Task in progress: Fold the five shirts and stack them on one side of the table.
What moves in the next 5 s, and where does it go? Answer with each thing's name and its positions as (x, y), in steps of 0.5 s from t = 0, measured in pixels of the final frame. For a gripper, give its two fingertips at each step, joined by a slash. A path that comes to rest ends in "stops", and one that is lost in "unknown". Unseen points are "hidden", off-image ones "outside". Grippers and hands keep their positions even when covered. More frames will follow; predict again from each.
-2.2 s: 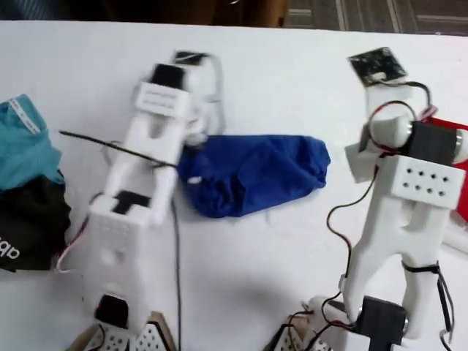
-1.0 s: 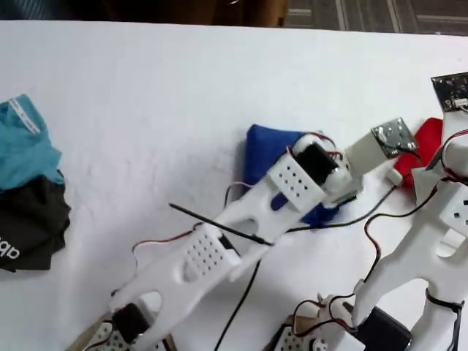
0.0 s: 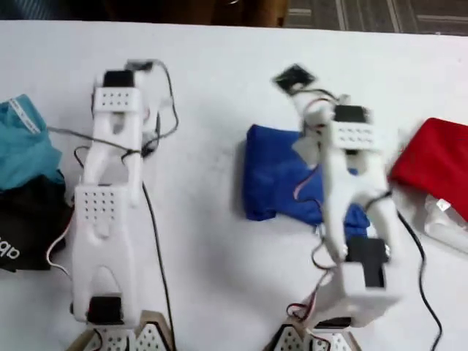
royal blue shirt: (303, 181) (299, 180) (286, 176) (282, 174) (283, 174) (283, 173) (282, 172) (280, 173) (282, 176) stops
left gripper: (132, 152)/(146, 155) (130, 163)/(144, 167) stops
right gripper: (323, 168)/(336, 159) (279, 156)/(293, 148) (249, 154)/(258, 149) (296, 146)/(308, 140) (338, 147)/(353, 142) (336, 146)/(348, 141) (330, 137)/(339, 133) (283, 158)/(292, 153) (259, 202)/(269, 196) (263, 180)/(274, 173) (262, 157)/(273, 150)

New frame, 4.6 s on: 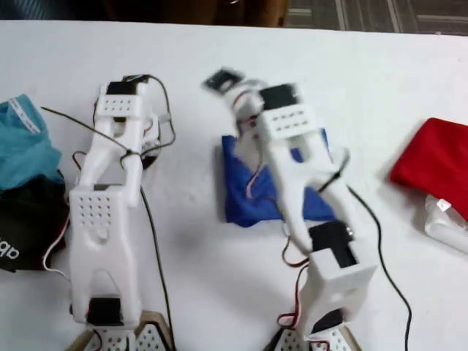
royal blue shirt: (282, 177) (282, 177) (276, 173) (271, 171) (270, 170) (269, 170) (270, 170) (271, 170) (272, 170) (328, 154) (401, 149)
right gripper: (265, 173)/(276, 165) (262, 154)/(273, 146) (243, 154)/(252, 148) (255, 156)/(266, 150) (288, 161)/(303, 155) (322, 165)/(341, 159) (322, 166)/(337, 161) (323, 166)/(334, 162) (323, 167)/(331, 164) (374, 156)/(381, 154) (459, 154)/(467, 153)

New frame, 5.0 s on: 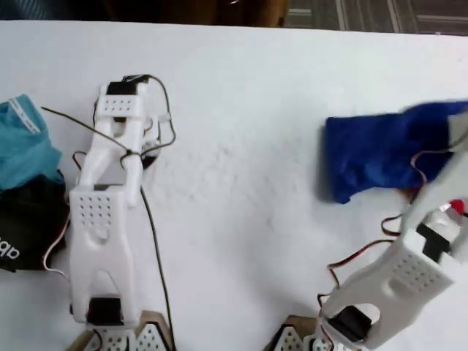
royal blue shirt: (401, 149) (392, 156) (379, 162) (373, 169) (371, 169) (351, 156) (330, 142) (331, 142) (336, 153) stops
right gripper: (459, 154)/(467, 153) (434, 149)/(442, 148) (418, 160)/(427, 159) (408, 183)/(421, 181) (370, 159)/(386, 154) (356, 146)/(368, 141) (341, 133)/(350, 129) (358, 137)/(366, 134) (381, 152)/(390, 149) (389, 157)/(400, 155) (392, 152)/(405, 150)

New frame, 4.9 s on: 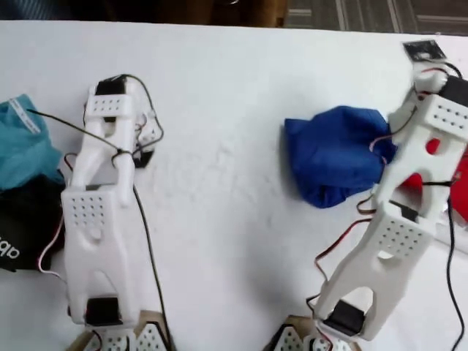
royal blue shirt: (340, 153) (336, 152) (332, 151) (327, 149) (326, 149) (322, 150) (323, 150) (323, 150) (323, 150) (324, 150) (332, 153)
left gripper: (127, 162)/(140, 166) (127, 162)/(140, 166) (127, 162)/(140, 166) (127, 162)/(140, 166) (140, 153)/(153, 156) (173, 130)/(185, 132) (180, 127)/(192, 129) (182, 127)/(193, 129) (189, 130)/(200, 132) (190, 131)/(202, 133) (190, 134)/(202, 137)
right gripper: (401, 154)/(414, 151) (358, 147)/(369, 144) (315, 141)/(324, 137) (283, 134)/(295, 128) (330, 145)/(344, 139) (355, 170)/(368, 166) (369, 177)/(382, 173) (362, 162)/(375, 159) (377, 156)/(389, 153) (374, 166)/(384, 164) (385, 171)/(394, 169)

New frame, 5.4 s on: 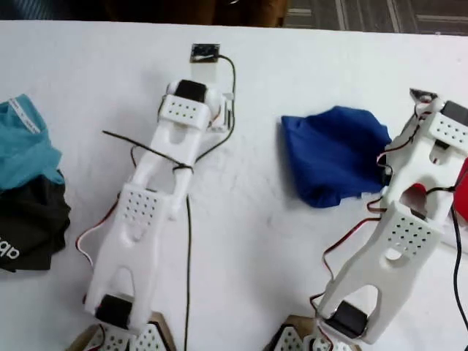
right gripper: (393, 175)/(401, 174) (395, 175)/(407, 174) (404, 145)/(418, 142) (360, 142)/(374, 137) (366, 139)/(379, 135) (380, 140)/(390, 137) (382, 145)/(393, 140) (395, 145)/(405, 140) (388, 132)/(401, 127) (328, 182)/(340, 177) (332, 195)/(342, 190)

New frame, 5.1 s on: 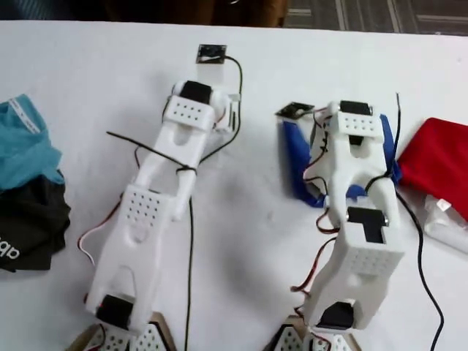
right gripper: (333, 197)/(342, 192) (333, 199)/(343, 194) (357, 165)/(369, 159) (351, 157)/(364, 151) (333, 156)/(347, 150) (334, 156)/(347, 151) (336, 157)/(345, 153) (352, 156)/(360, 152) (367, 155)/(375, 152) (382, 154)/(390, 151) (379, 163)/(389, 161)

